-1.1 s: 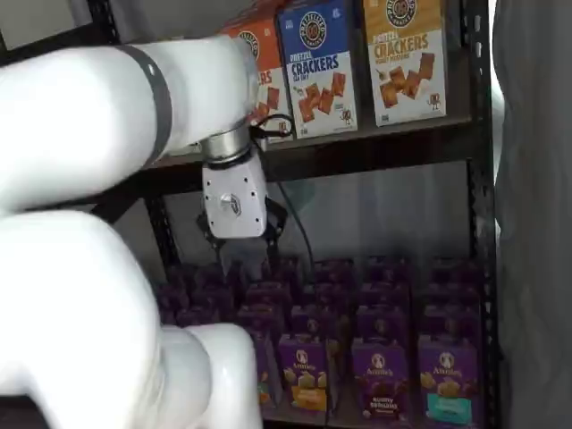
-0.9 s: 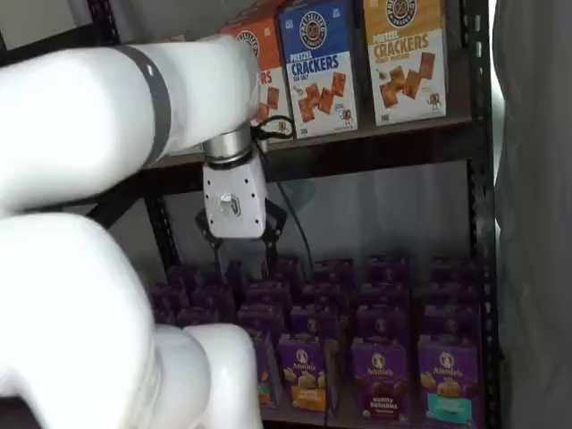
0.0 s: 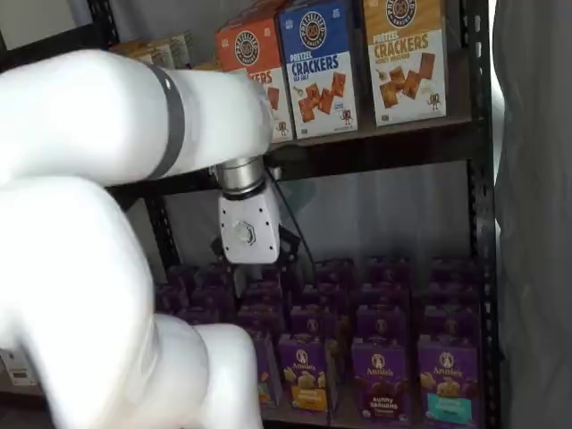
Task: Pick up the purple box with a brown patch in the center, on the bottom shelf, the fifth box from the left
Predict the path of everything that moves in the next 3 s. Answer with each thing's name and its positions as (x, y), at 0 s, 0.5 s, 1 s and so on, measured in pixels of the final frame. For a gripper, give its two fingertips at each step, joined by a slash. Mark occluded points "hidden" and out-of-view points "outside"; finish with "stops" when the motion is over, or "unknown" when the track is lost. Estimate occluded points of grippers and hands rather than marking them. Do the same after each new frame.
gripper: (243, 290)/(286, 290) (257, 312)/(298, 312) (273, 332)/(313, 334) (290, 349)/(329, 350) (297, 363)/(335, 365) (304, 365)/(340, 367) (315, 360)/(350, 360)

